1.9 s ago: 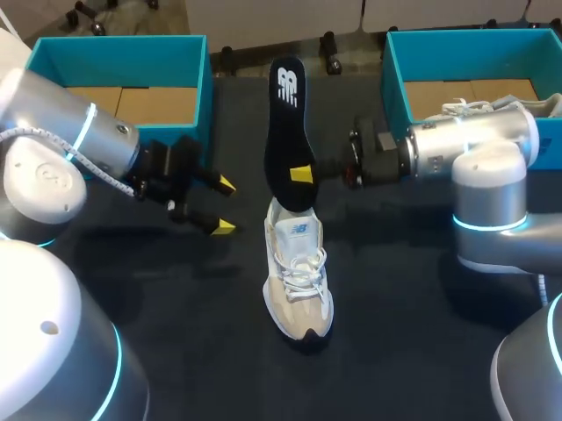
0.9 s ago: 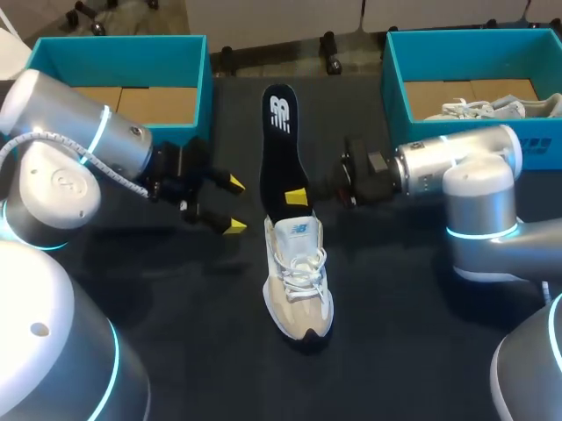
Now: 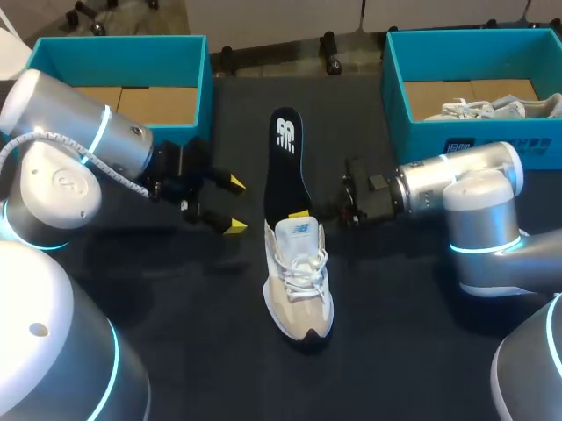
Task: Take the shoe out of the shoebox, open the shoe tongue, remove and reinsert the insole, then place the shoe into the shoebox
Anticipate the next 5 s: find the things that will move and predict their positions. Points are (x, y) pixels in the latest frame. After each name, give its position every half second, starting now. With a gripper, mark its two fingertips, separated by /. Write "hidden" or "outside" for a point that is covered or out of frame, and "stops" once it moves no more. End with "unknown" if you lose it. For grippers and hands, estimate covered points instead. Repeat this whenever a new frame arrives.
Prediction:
black insole: (289, 187) (289, 185) (288, 184) (289, 190) (291, 200) (293, 209) (293, 215) (294, 220) (296, 232) (296, 240) (296, 240)
robot's right gripper: (290, 222)/(290, 221) (288, 220)/(288, 215) (282, 210)/(282, 202) (279, 199)/(279, 198) (283, 221)/(283, 220) (284, 229)/(284, 228) (283, 213)/(283, 209) (280, 211)/(280, 210) (286, 232)/(286, 232) (283, 232)/(282, 228) (283, 216)/(283, 211)

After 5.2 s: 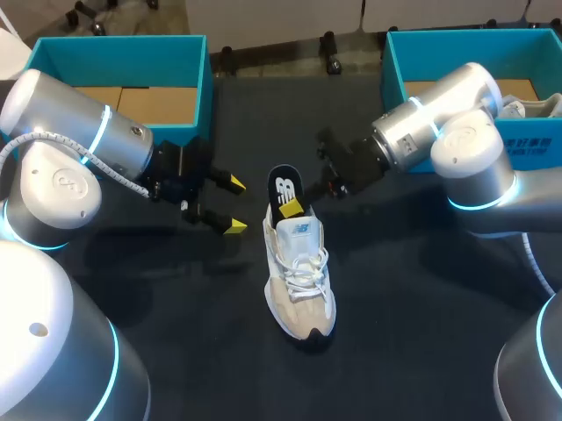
black insole: (296, 240) (297, 249) (298, 258) (298, 262) stops
robot's left gripper: (242, 193)/(243, 227) (242, 193)/(243, 227) (242, 193)/(243, 227) (242, 193)/(243, 227) (242, 193)/(243, 227) (242, 193)/(243, 227) (242, 193)/(243, 227) (242, 193)/(243, 227) (242, 193)/(243, 227) (242, 195)/(243, 228) (226, 182)/(226, 212)
robot's right gripper: (282, 214)/(282, 213) (284, 234)/(284, 234) (282, 234)/(283, 231) (286, 218)/(286, 216) (289, 229)/(289, 228) (287, 224)/(288, 220) (284, 207)/(286, 198) (283, 186)/(288, 177) (299, 182)/(299, 182) (301, 176)/(301, 176) (309, 191)/(309, 191)

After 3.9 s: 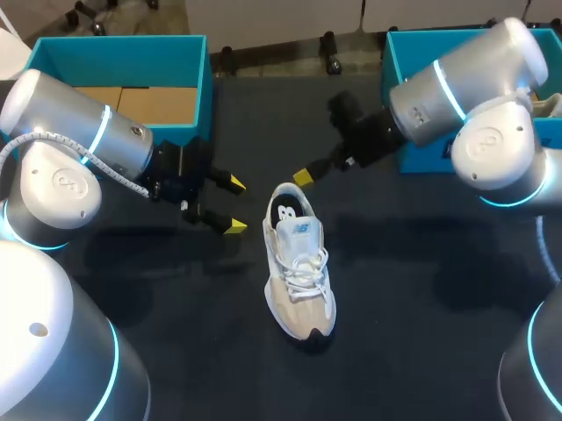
robot's left gripper: (242, 193)/(243, 227) (242, 193)/(243, 227) (229, 186)/(229, 217) (208, 170)/(211, 198) (194, 162)/(194, 194) (184, 155)/(188, 187) stops
robot's right gripper: (297, 182)/(297, 181) (299, 177)/(299, 177) (308, 188)/(308, 188) (307, 205)/(307, 205) (302, 199)/(302, 199) (299, 210)/(299, 210) (290, 221)/(290, 221) (289, 233)/(289, 233) (283, 218)/(283, 218) (285, 229)/(285, 229) (279, 221)/(279, 221)

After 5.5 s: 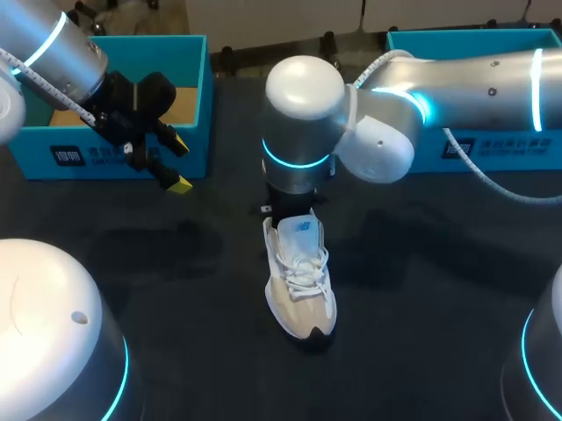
robot's right gripper: (285, 232)/(285, 232) (294, 243)/(294, 243) (297, 232)/(297, 232) (297, 232)/(297, 232) (282, 234)/(312, 231) (273, 236)/(319, 230) (271, 233)/(318, 227) (270, 232)/(319, 225) (296, 243)/(313, 241) (298, 247)/(308, 246) (297, 247)/(309, 246)

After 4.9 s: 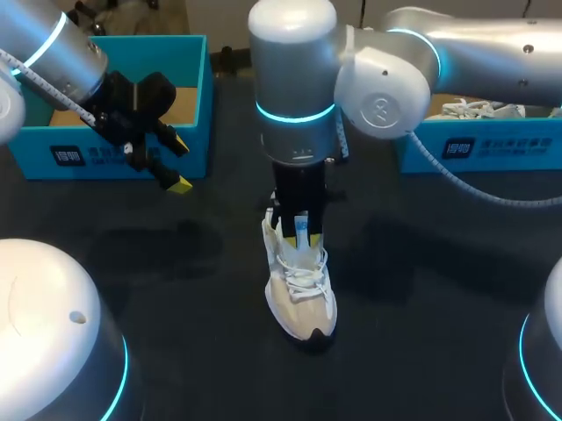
robot's right gripper: (296, 246)/(308, 245) (298, 244)/(310, 242) (295, 244)/(308, 242) (297, 244)/(309, 242) (288, 227)/(308, 219) (272, 228)/(309, 203) (271, 216)/(291, 179) (282, 208)/(278, 169) (288, 212)/(281, 175) (289, 209)/(284, 182) (288, 204)/(288, 199)

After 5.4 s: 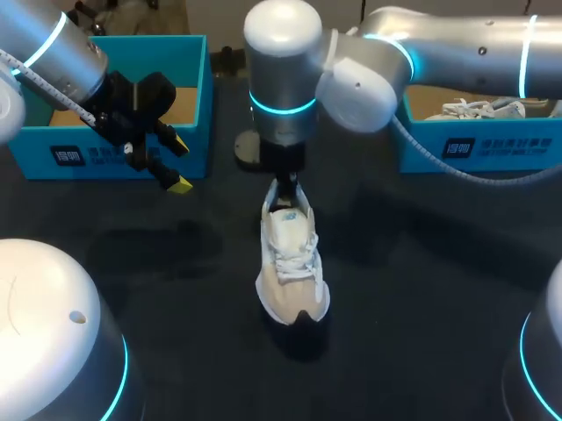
black insole: (291, 257) (301, 217) (326, 177) (331, 179) (358, 172) (397, 155) (436, 139) (458, 121) (479, 103) (498, 90) (502, 82)
white and beige sneaker: (291, 252) (301, 212) (326, 173) (331, 175) (359, 168) (399, 151) (438, 134) (459, 115) (480, 97) (499, 84) (502, 75)
robot's right gripper: (287, 198)/(287, 193) (299, 158)/(299, 153) (317, 115)/(317, 110) (320, 116)/(319, 111) (341, 109)/(340, 104) (381, 94)/(379, 88) (409, 79)/(407, 74) (418, 70)/(417, 65) (456, 41)/(455, 36) (476, 31)/(475, 26) (486, 24)/(485, 19)

